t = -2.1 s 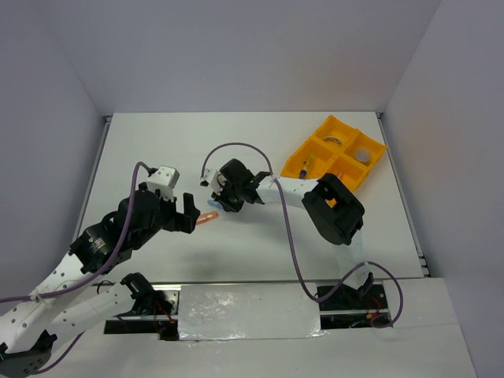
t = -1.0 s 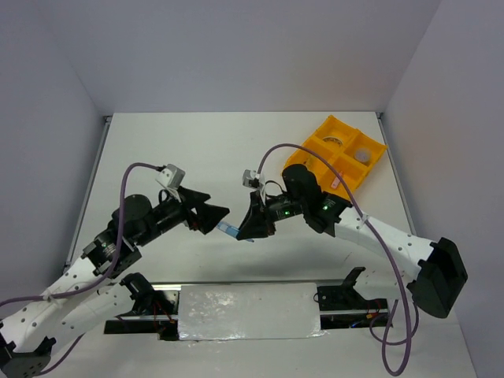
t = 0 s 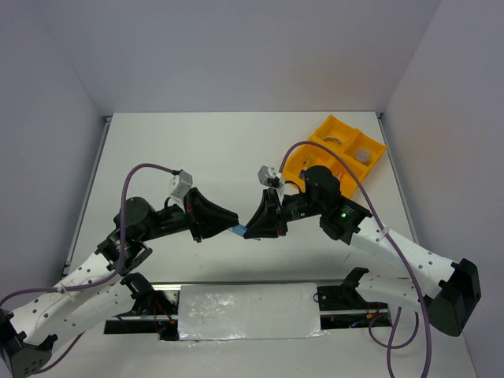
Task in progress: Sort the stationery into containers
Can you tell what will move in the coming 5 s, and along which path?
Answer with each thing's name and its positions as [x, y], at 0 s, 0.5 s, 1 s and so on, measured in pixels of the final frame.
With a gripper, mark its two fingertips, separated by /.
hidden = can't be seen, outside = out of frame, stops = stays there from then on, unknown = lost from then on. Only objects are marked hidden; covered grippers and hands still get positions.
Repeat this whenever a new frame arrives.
blue highlighter: [243, 232] [243, 232] [242, 232] [242, 234] [244, 235] [243, 233] [243, 230] [242, 227] [239, 223] [226, 212] [223, 206]
robot's left gripper: [237, 216]/[238, 219] [234, 213]/[235, 216] [234, 216]/[235, 219] [237, 221]/[238, 225] [239, 221]/[239, 225] [238, 216]/[239, 219] [235, 211]/[236, 214] [236, 211]/[237, 214] [238, 209]/[239, 212] [232, 192]/[233, 196] [223, 186]/[234, 198]
robot's right gripper: [244, 234]/[243, 231] [250, 242]/[248, 222] [263, 240]/[263, 214] [259, 244]/[255, 221] [253, 239]/[251, 230] [250, 238]/[250, 237] [250, 241]/[248, 236] [249, 239]/[248, 235] [242, 229]/[241, 225] [222, 223]/[220, 219] [218, 220]/[217, 216]

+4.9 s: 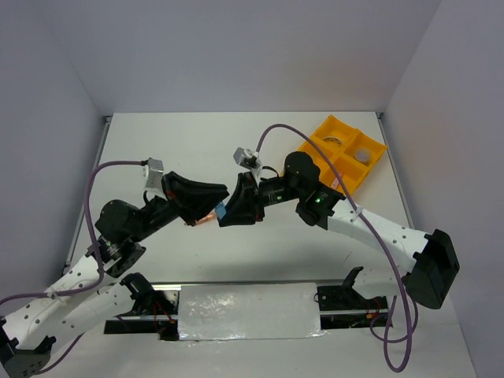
blue highlighter: [220, 211] [247, 182] [318, 166] [339, 182] hidden [348, 187] stops
orange highlighter: [202, 218] [202, 218] [202, 218] [202, 218] [202, 218] [202, 218] [202, 218] [206, 216] [221, 206] [233, 200] [231, 205]
robot's left gripper: [227, 187]/[230, 191] [183, 166]/[208, 168] [162, 198]/[191, 200] [162, 201]/[191, 204] [153, 201]/[184, 199] [123, 204]/[153, 193] [124, 200]/[155, 190] [127, 198]/[157, 189] [136, 197]/[165, 190] [198, 198]/[215, 197] [214, 189]/[225, 190]
robot's right gripper: [218, 222]/[217, 218] [238, 193]/[240, 191] [336, 175]/[339, 177] [331, 169]/[344, 178] [275, 175]/[291, 171] [209, 220]/[215, 202] [210, 225]/[211, 208] [206, 221]/[206, 215] [226, 232]/[229, 226] [236, 210]/[242, 207] [235, 216]/[241, 213]

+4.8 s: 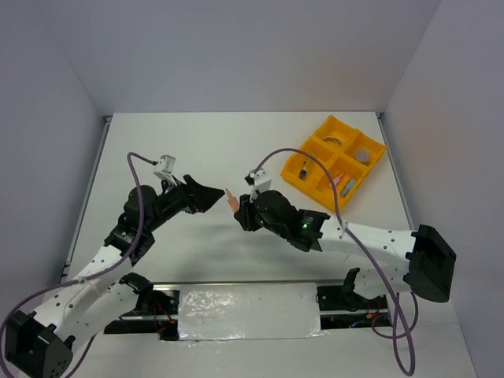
orange highlighter: [233, 203] [229, 207] [226, 207] [223, 205] [219, 198] [223, 204] [221, 207] [219, 209] stops
robot's left gripper: [210, 189]/[223, 190] [216, 188]/[227, 189] [225, 191]/[227, 191] [223, 190]/[225, 190] [219, 191]/[221, 191] [219, 186]/[221, 187] [221, 191]/[222, 192] [219, 193]/[220, 194] stops
robot's right gripper: [236, 215]/[242, 212] [232, 218]/[237, 215] [228, 215]/[234, 211] [225, 216]/[231, 212] [224, 220]/[231, 214] [231, 224]/[245, 212] [225, 224]/[241, 214] [216, 227]/[226, 220] [216, 219]/[219, 217] stops

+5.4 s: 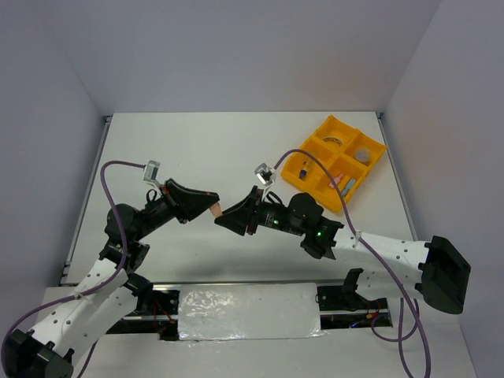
orange highlighter: [215, 208] [216, 202] [220, 195] [222, 196] [221, 203] [217, 206] [215, 206] [213, 207] [212, 209] [211, 205] [210, 203]
robot's left gripper: [218, 195]/[219, 196] [210, 192]/[218, 196] [206, 190]/[218, 190] [209, 204]/[219, 201] [219, 208]/[224, 198] [222, 211]/[226, 199] [216, 204]/[221, 198] [213, 201]/[221, 196] [215, 195]/[220, 192] [216, 193]/[218, 192] [216, 189]/[217, 188]
robot's right gripper: [214, 219]/[217, 215] [212, 213]/[213, 211] [220, 208]/[222, 206] [237, 199]/[239, 200] [223, 214]/[225, 215] [213, 215]/[215, 216] [213, 215]/[215, 216] [217, 219]/[219, 221] stops

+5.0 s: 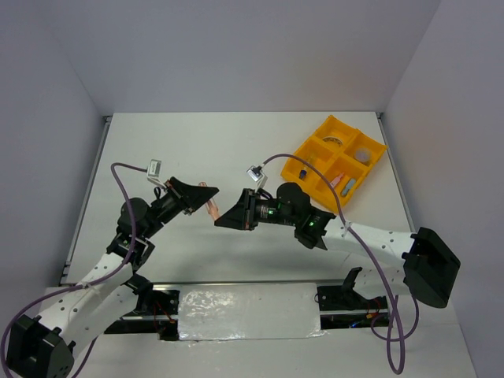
orange highlighter: [210, 202] [207, 201] [200, 198] [192, 193] [195, 191] [203, 195] [210, 202] [221, 193] [236, 176] hidden hidden
robot's left gripper: [216, 189]/[217, 188] [215, 188]/[216, 188] [211, 187]/[211, 187] [202, 182]/[203, 183] [203, 186]/[213, 194] [192, 174]/[205, 184] [207, 185]/[209, 188] [211, 186]/[212, 189] [175, 170]/[197, 166] [168, 199]/[194, 200] [165, 198]/[192, 200]
robot's right gripper: [215, 222]/[216, 222] [213, 217]/[214, 217] [206, 215]/[207, 214] [193, 205]/[194, 204] [195, 197]/[195, 195] [206, 211]/[206, 208] [212, 216]/[212, 213] [215, 213]/[216, 210] [254, 181]/[256, 181] [349, 185]/[352, 187] [341, 177]/[350, 185]

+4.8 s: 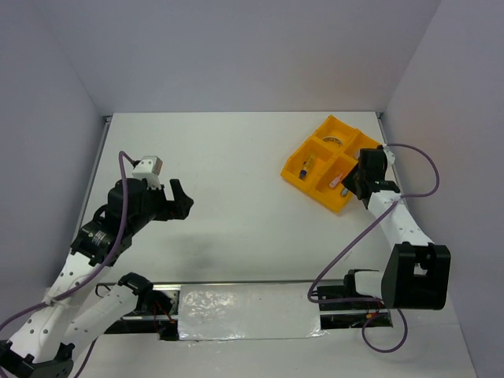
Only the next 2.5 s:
robot's left gripper: [165, 199]/[192, 200] [165, 198]/[191, 200] [137, 189]/[166, 183] [105, 194]/[135, 184] [103, 200]/[134, 190] [107, 204]/[137, 194]
robot's right gripper: [346, 181]/[349, 183] [335, 166]/[355, 182] [336, 166]/[364, 172] [372, 194]/[406, 197] [367, 198]/[401, 201] [368, 200]/[402, 203]

